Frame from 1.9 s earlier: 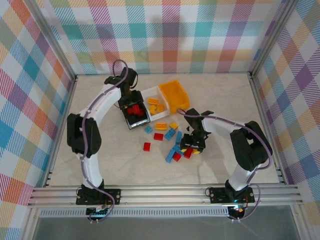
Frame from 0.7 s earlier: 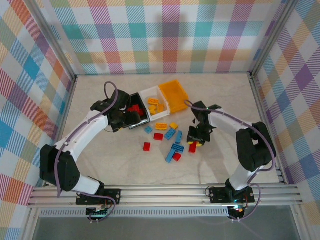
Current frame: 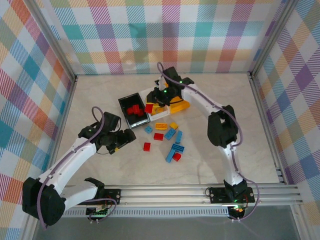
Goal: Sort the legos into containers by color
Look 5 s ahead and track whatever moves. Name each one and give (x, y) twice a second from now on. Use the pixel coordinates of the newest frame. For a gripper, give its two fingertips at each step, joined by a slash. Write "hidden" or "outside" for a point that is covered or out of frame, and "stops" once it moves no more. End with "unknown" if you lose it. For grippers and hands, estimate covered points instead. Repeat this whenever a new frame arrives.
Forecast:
red lego brick: (149, 107) (135, 107) (133, 107) (131, 107) stops
blue lego brick: (178, 137) (178, 137) (178, 137) (178, 137) (179, 137) (180, 135) (183, 119) (176, 95) (172, 100) stops
robot's left gripper: (120, 147)/(133, 139) (119, 153)/(132, 144) (123, 151)/(135, 143) (138, 143)/(151, 139) (139, 143)/(152, 139) (139, 143)/(153, 139) (142, 143)/(157, 141) (143, 144)/(158, 142) (153, 147)/(167, 148) (162, 155)/(174, 159) (165, 155)/(171, 157)
robot's right gripper: (147, 103)/(150, 105) (134, 102)/(139, 105) (139, 104)/(145, 106) (174, 138)/(183, 138) (176, 137)/(185, 138) (176, 136)/(182, 136) (181, 119)/(185, 120) (174, 94)/(177, 95) (174, 99)/(183, 102) (186, 127)/(195, 130) (188, 131)/(197, 134)

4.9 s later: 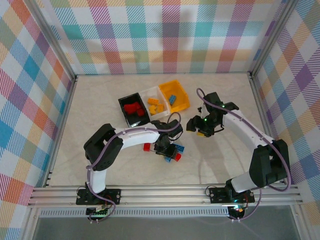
blue lego brick: (170, 155) (168, 153) (167, 131) (174, 101) (175, 100) (178, 101) stops
blue lego brick: (178, 148) (178, 148) (178, 148) (178, 148) (178, 148) (178, 148) (178, 148) (178, 148) (179, 147) (182, 144) (184, 110)
robot's left gripper: (165, 155)/(172, 157) (166, 155)/(169, 156) (164, 130)/(167, 130) (172, 98)/(176, 98) (169, 97)/(176, 95) (166, 100)/(176, 97) (145, 127)/(158, 124) (138, 131)/(151, 127) (136, 132)/(149, 128) stops
robot's right gripper: (188, 130)/(197, 134) (188, 133)/(197, 137) (188, 136)/(197, 140) (191, 138)/(200, 141) (193, 139)/(202, 141) (183, 144)/(193, 145) (178, 147)/(190, 143) (173, 148)/(183, 142) (174, 148)/(183, 141) (179, 144)/(183, 141) (181, 108)/(186, 108)

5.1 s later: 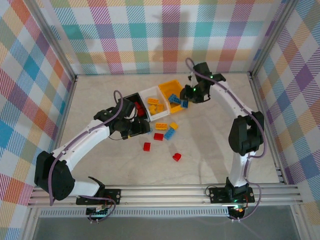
blue lego brick: (185, 102) (176, 97) (169, 93) stops
red lego brick: (146, 146) (146, 146) (146, 146) (147, 147) (147, 145) (147, 137) (147, 128) (131, 109) (135, 114) stops
robot's left gripper: (134, 134)/(147, 130) (129, 141)/(142, 137) (130, 149)/(143, 145) (139, 147)/(152, 147) (143, 148)/(154, 150) (146, 146)/(151, 147) (145, 129)/(150, 129) (135, 106)/(141, 106) (133, 111)/(142, 110) (130, 112)/(141, 110) (124, 131)/(135, 128)
robot's right gripper: (181, 99)/(186, 101) (174, 89)/(178, 93) (174, 89)/(181, 95) (184, 132)/(194, 136) (185, 133)/(195, 136) (184, 130)/(194, 134) (184, 130)/(193, 134) (179, 145)/(189, 146) (179, 150)/(190, 150) (175, 158)/(185, 155) (174, 159)/(183, 153)

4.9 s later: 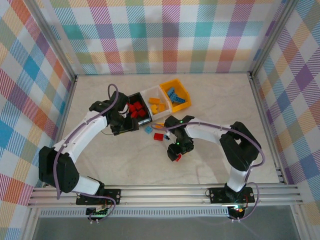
red lego brick: (177, 157) (180, 155) (179, 155) (179, 155) (179, 155) (179, 155) (180, 155) (180, 152) (171, 140) hidden hidden
robot's left gripper: (125, 132)/(135, 129) (124, 132)/(135, 129) (122, 135)/(132, 132) (118, 145)/(128, 140) (117, 149)/(127, 144) (118, 149)/(128, 143) (118, 149)/(129, 143) (119, 148)/(129, 143) (120, 147)/(130, 142) (118, 149)/(129, 145) (121, 150)/(132, 146)
robot's right gripper: (174, 159)/(183, 154) (176, 158)/(182, 153) (163, 140)/(170, 137) (135, 113)/(141, 112) (171, 146)/(182, 142) (173, 155)/(183, 150) (176, 155)/(183, 151) (178, 154)/(183, 152) (162, 134)/(167, 132) (136, 110)/(142, 110) (143, 107)/(151, 107)

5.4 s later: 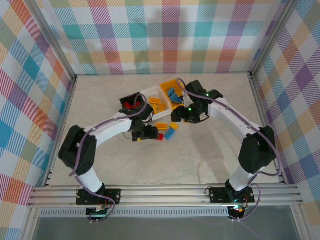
red lego brick: (158, 136) (159, 135) (158, 135) (153, 136) (141, 123) (131, 109) (130, 109) hidden (130, 109) stops
blue lego brick: (170, 134) (170, 134) (171, 134) (171, 134) (171, 134) (171, 134) (171, 134) (171, 134) (171, 134) (179, 132) (187, 131)
robot's left gripper: (142, 139)/(155, 138) (152, 135)/(165, 135) (154, 134)/(163, 135) (151, 140)/(159, 140) (138, 122)/(147, 121) (134, 106)/(143, 104) (132, 103)/(143, 101) (126, 111)/(138, 108) (116, 129)/(129, 125) (117, 131)/(129, 127) (121, 136)/(133, 132)
robot's right gripper: (173, 121)/(183, 122) (181, 125)/(191, 127) (181, 125)/(191, 126) (180, 126)/(190, 127) (179, 130)/(189, 133) (179, 135)/(189, 137) (176, 136)/(186, 138) (167, 135)/(179, 136) (165, 133)/(176, 133) (173, 136)/(179, 135) (184, 130)/(189, 130)

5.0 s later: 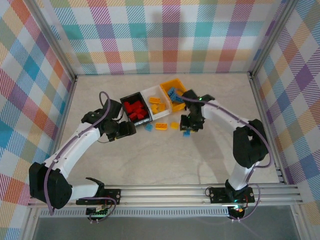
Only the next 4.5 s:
blue lego brick: (187, 131) (180, 95) (174, 95) (173, 95) stops
robot's left gripper: (120, 136)/(133, 132) (133, 143)/(146, 141) (135, 143)/(148, 141) (139, 139)/(151, 137) (143, 132)/(154, 132) (143, 130)/(153, 131) (143, 129)/(152, 130) (144, 127)/(153, 129) (148, 125)/(153, 126) (157, 121)/(162, 121)
robot's right gripper: (184, 130)/(189, 131) (178, 95)/(182, 97) (173, 94)/(179, 96) (173, 93)/(182, 96) (186, 116)/(196, 119) (186, 118)/(197, 122) (184, 119)/(195, 123) (184, 119)/(194, 123) (182, 119)/(192, 123) (185, 124)/(195, 128)

